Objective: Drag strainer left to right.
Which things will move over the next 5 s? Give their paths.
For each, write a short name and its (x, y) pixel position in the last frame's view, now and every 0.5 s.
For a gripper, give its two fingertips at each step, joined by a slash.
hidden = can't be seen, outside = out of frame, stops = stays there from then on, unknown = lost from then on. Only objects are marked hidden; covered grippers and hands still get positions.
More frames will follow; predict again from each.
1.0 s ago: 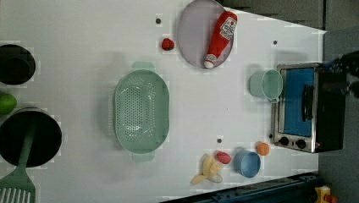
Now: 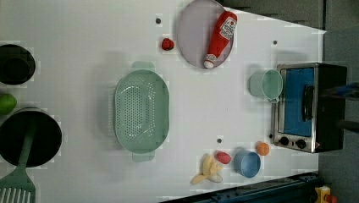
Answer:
green oval strainer: (141, 112) (141, 112) (141, 112) (141, 112) (145, 111) (146, 111) (160, 108) (181, 107) (198, 106) (216, 106) (232, 106)
black two-finger gripper: (321, 93)/(335, 124) (236, 101)/(247, 133) (157, 107)/(165, 139) (151, 95)/(154, 125) (147, 93)/(149, 120) (150, 99)/(152, 125) (164, 96)/(166, 122) (186, 95)/(187, 120) (202, 94)/(204, 118) (218, 94)/(220, 116) (232, 94)/(235, 115)

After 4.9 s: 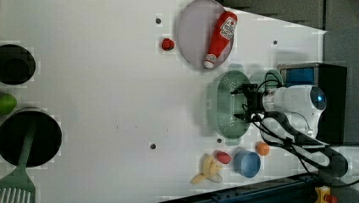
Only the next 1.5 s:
green oval strainer: (230, 105) (238, 108) stops
black two-finger gripper: (230, 93)/(233, 115) (239, 96)/(243, 117) (246, 91)/(252, 114) (271, 87)/(282, 109)

